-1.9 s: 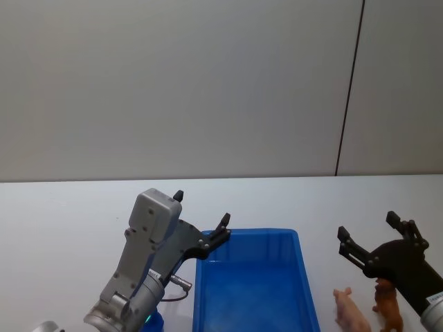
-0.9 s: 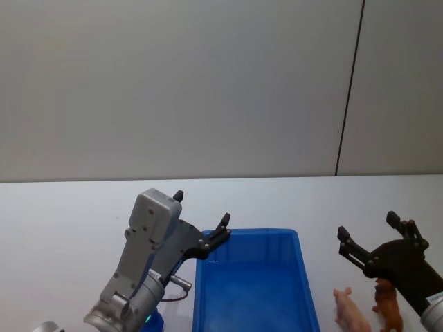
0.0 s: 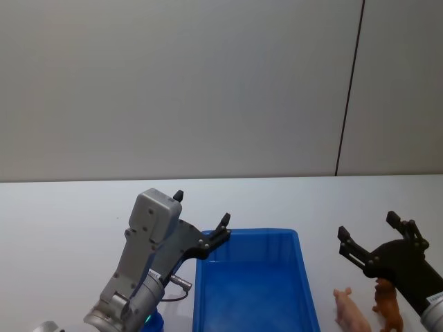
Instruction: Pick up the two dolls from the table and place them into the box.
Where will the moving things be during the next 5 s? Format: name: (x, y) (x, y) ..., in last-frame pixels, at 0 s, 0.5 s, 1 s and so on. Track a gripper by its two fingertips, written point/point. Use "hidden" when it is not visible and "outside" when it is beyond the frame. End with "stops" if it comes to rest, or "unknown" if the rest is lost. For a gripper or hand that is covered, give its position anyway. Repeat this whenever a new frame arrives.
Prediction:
brown toy lion: (388, 307) (388, 307) (388, 306) (388, 306) (388, 305) (388, 305) (393, 300) (393, 277) (368, 251) (318, 242) (279, 283)
robot's right gripper: (341, 231)/(387, 216) (351, 241)/(398, 228) (367, 263)/(415, 253) (374, 285)/(422, 275) (368, 301)/(414, 290) (366, 313)/(403, 304) (384, 316)/(402, 313) (389, 293)/(403, 291) (362, 262)/(375, 258) (311, 255)/(323, 249) (248, 271)/(270, 256)

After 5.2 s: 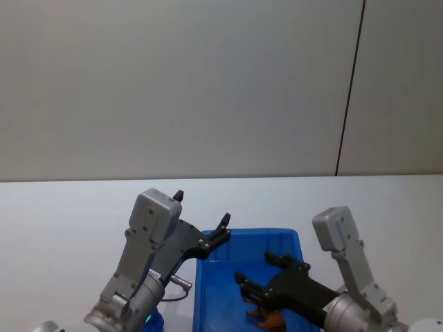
pink toy pig: hidden hidden (345, 318) (345, 318) (345, 318) (345, 318) (345, 318) (348, 318) (348, 318) (342, 314) (336, 311)
robot's right gripper: (236, 277)/(264, 258) (243, 277)/(280, 256) (279, 272)/(321, 252) (317, 288)/(363, 270) (336, 310)/(383, 293) outside/(381, 314) outside/(370, 325) outside/(374, 319) (338, 325)/(382, 312) (338, 323)/(363, 316) (325, 320)/(341, 315)

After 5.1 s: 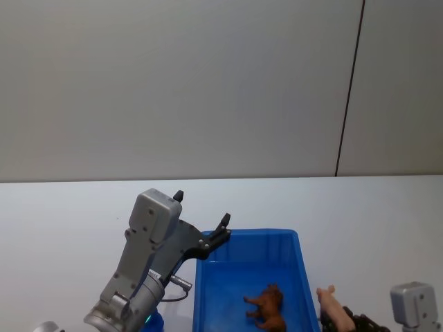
brown toy lion: (269, 310) (269, 310) (263, 310) (238, 312) stops
pink toy pig: (335, 311) (325, 269) (299, 261) (273, 327) stops
robot's left gripper: (180, 195)/(224, 217) (180, 195)/(224, 217) (180, 195)/(224, 217) (180, 195)/(224, 217) (180, 195)/(224, 217) (180, 195)/(224, 217) (173, 198)/(217, 219) (147, 217)/(191, 235) (127, 246)/(171, 261) (122, 273)/(165, 287) (129, 294)/(165, 306)
robot's right gripper: (324, 316)/(340, 311) (315, 268)/(332, 263) (284, 253)/(303, 245) (255, 268)/(293, 252) (279, 265)/(323, 252) (324, 268)/(371, 260) (343, 272)/(392, 266) (348, 273)/(398, 267) stops

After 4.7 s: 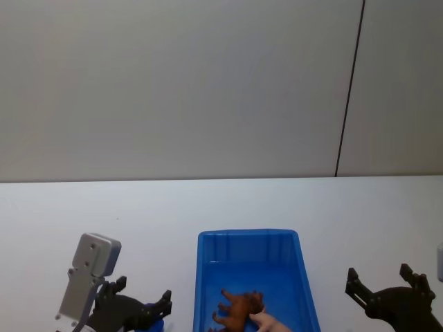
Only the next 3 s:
blue rounded toy: (149, 321) (149, 321) (147, 319) (148, 299) (169, 264) (204, 247) (263, 296)
robot's left gripper: (123, 282)/(165, 296) (133, 299)/(162, 309) (142, 304)/(154, 308) (146, 286)/(154, 290) (168, 249)/(173, 252) (204, 233)/(210, 237) (234, 225)/(255, 245)

